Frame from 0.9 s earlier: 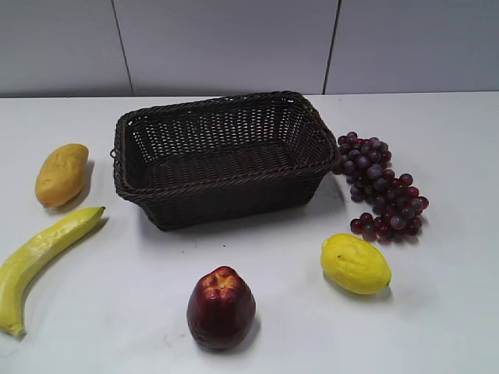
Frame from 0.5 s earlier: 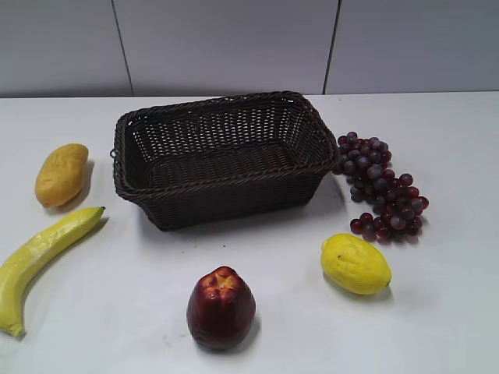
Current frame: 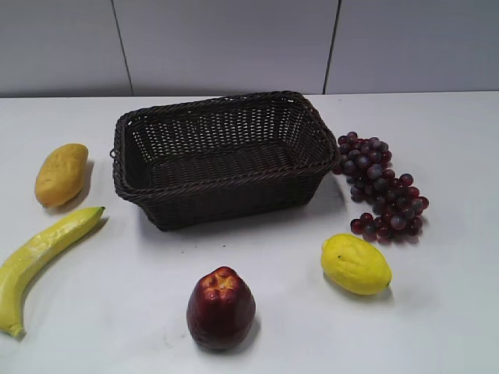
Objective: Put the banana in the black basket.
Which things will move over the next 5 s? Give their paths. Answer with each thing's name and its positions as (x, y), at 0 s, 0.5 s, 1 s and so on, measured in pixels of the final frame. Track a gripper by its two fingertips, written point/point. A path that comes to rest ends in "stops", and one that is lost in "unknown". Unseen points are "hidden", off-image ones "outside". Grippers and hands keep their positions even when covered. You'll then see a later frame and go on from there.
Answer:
yellow banana: (37, 257) (37, 257) (37, 257) (37, 257) (38, 261) (30, 203) (8, 63) (101, 38) (204, 106) (210, 130) (215, 154)
robot's left gripper: outside outside outside outside/(39, 273) (28, 262)/(55, 276) (13, 279)/(32, 289) outside/(7, 71) (107, 11)/(128, 25) (200, 111)/(211, 128) (187, 88)/(211, 124) (36, 22)/(83, 47)

